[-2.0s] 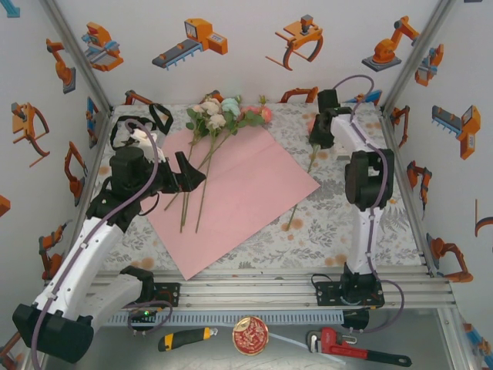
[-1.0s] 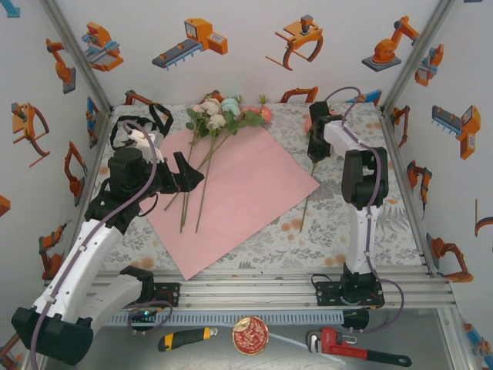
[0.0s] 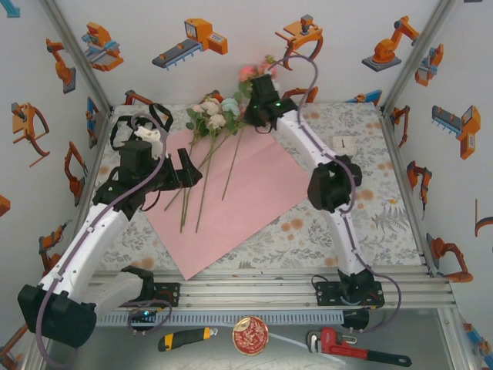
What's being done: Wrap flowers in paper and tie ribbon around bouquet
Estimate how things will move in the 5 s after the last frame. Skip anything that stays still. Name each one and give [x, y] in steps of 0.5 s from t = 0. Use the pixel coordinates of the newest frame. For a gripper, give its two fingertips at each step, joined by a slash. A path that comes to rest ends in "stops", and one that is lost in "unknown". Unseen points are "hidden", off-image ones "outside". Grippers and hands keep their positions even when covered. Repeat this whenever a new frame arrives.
pink and purple wrapping paper: [219, 190] [219, 190] [219, 190] [219, 190] [230, 189] [238, 188] [239, 188] [239, 188] [239, 188] [238, 184] [236, 178]
coral rose stem: [246, 116] [229, 137] [230, 137] [230, 137] [235, 136] [239, 136] stops
pink rose stem: [226, 141] [226, 141] [226, 141] [226, 141] [233, 141] [238, 140] stops
white rose stem: [209, 156] [207, 156] [207, 156] [207, 156] [217, 156] [224, 156] stops
light blue flower stem: [206, 150] [206, 150] [206, 150] [206, 150] [215, 149] [222, 148] stops
pale peach flower stem: [195, 150] [195, 150] [195, 150] [195, 150] [201, 151] [205, 152] stops
robot's left gripper: [171, 165]/[195, 161] [151, 170]/[172, 164] [146, 174]/[146, 174] [152, 186]/[152, 186] [178, 197]/[178, 197] [200, 192]/[200, 192] [218, 186]/[218, 186] [186, 188]/[200, 176] [169, 220]/[184, 201] [177, 202]/[197, 195] [209, 213]/[223, 231]
robot's right gripper: [250, 110]/[250, 110] [228, 128]/[237, 132] [272, 149]/[272, 149] [289, 173]/[289, 173] [306, 163]/[306, 163] [311, 159]/[312, 160] [283, 178]/[294, 183] [277, 214]/[292, 221] [267, 224]/[282, 233] [271, 216]/[271, 216] [270, 202]/[270, 202]

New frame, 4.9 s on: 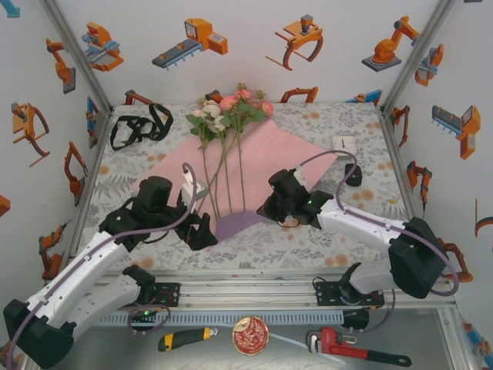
pink and purple wrapping paper: [236, 178] [236, 178] [236, 177] [238, 177] [241, 174] [244, 173] [247, 173] [245, 172] stops
robot's left gripper: [205, 211]/[219, 228] [219, 213]/[228, 224] [230, 212]/[230, 212] [233, 204]/[233, 204] [228, 203]/[239, 216] [230, 211]/[230, 211] [234, 206]/[245, 221] [239, 205]/[239, 205] [238, 201]/[238, 201] [233, 199]/[233, 199] [223, 199]/[230, 202]
robot's right gripper: [267, 202]/[267, 202] [277, 201]/[277, 201] [263, 195]/[279, 186] [249, 200]/[250, 198] [252, 188]/[252, 188] [259, 175]/[259, 175] [266, 179]/[266, 179] [269, 183]/[269, 183] [269, 180]/[269, 180] [270, 170]/[280, 167] [262, 194]/[270, 193]

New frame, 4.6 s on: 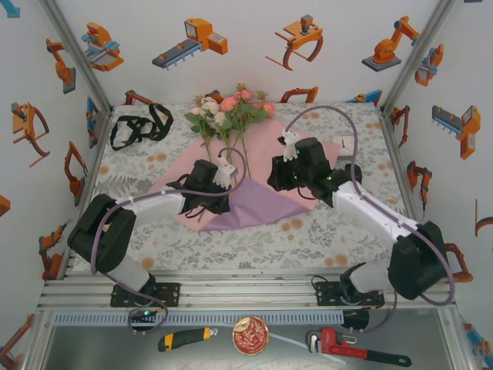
coral rose stem: [242, 136] [242, 136] [242, 136] [242, 136] [242, 136] [243, 136] [248, 135] [252, 134] stops
pink rose stem: [240, 142] [240, 142] [240, 142] [240, 142] [240, 142] [241, 141] [245, 139] [250, 137] [252, 136] stops
robot's left gripper: [233, 199]/[233, 199] [220, 198]/[230, 202] [233, 195]/[241, 197] [225, 197]/[235, 198] [188, 180]/[199, 177] [208, 178]/[217, 178] [222, 171]/[222, 171] [237, 173]/[237, 173] [220, 159]/[220, 159] [239, 167]/[239, 167] [218, 158]/[218, 158]
robot's right gripper: [268, 170]/[277, 167] [263, 195]/[271, 193] [265, 192]/[274, 190] [249, 184]/[257, 182] [239, 194]/[246, 192] stops

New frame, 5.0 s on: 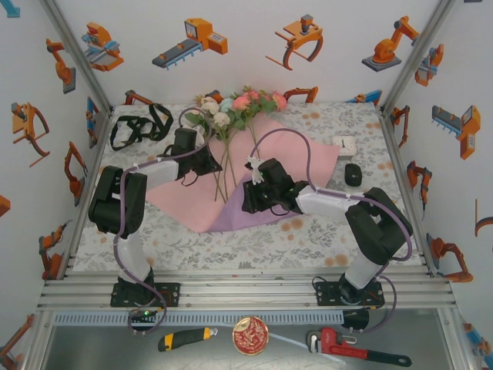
pink and purple wrapping paper: [243, 175] [243, 175] [243, 175] [244, 175] [246, 174] [248, 174] [253, 173] [256, 172] [263, 170] stops
robot's left gripper: [218, 158]/[218, 158] [236, 167]/[236, 167] [224, 160]/[234, 156] [139, 182]/[152, 170] [145, 192]/[158, 179] [173, 188]/[183, 176] [189, 182]/[189, 182] [195, 178]/[195, 178] [207, 169]/[207, 169] [216, 158]/[216, 158] [230, 158]/[230, 158]
robot's right gripper: [241, 197]/[249, 195] [241, 197]/[249, 194] [244, 196]/[252, 193] [243, 192]/[250, 190] [244, 190]/[249, 188] [244, 190]/[249, 189] [243, 191]/[249, 189] [234, 211]/[240, 206] [230, 214]/[237, 208] [232, 219]/[238, 212] [230, 205]/[235, 201]

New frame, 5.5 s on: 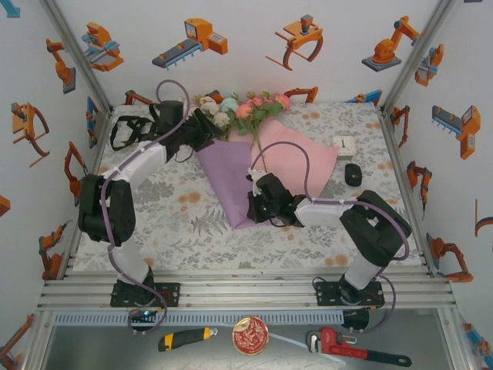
robot's left gripper: [208, 132]/[216, 124] [209, 156]/[210, 156] [216, 155]/[217, 154] [202, 143]/[203, 142] [192, 127]/[196, 122] [237, 171]/[243, 169] [253, 184]/[259, 183] stops
robot's right gripper: [246, 205]/[247, 205] [247, 204]/[250, 203] [223, 177]/[228, 174] [234, 203]/[237, 202] [236, 203]/[241, 201] [262, 169]/[280, 167] [324, 167]/[342, 177] [323, 154]/[336, 161] [329, 154]/[329, 154] [303, 135]/[303, 135] [299, 171]/[311, 180]

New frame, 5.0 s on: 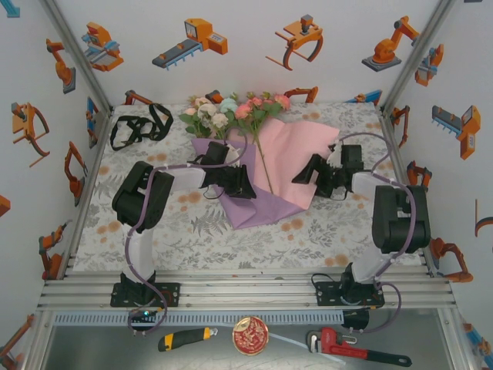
pink and purple wrapping paper: [264, 166] [267, 167] [267, 168] [266, 167] [262, 166] [256, 166] [251, 166] [248, 166] [250, 166] [246, 166] [242, 166]
robot's left gripper: [251, 187]/[257, 186] [252, 187]/[258, 186] [253, 187]/[258, 186] [253, 187]/[258, 186] [253, 187]/[258, 186] [254, 187]/[259, 186] [254, 188]/[259, 186] [248, 182]/[256, 181] [202, 163]/[213, 159] [211, 178]/[220, 173] [217, 179]/[224, 174]
robot's right gripper: [299, 171]/[311, 181] [291, 184]/[300, 194] [290, 196]/[294, 198] [291, 199]/[294, 200] [275, 196]/[289, 197] [285, 203]/[296, 202] [280, 195]/[281, 195] [272, 188]/[273, 188] [267, 188]/[274, 187] [259, 180]/[260, 180] [235, 186]/[239, 186]

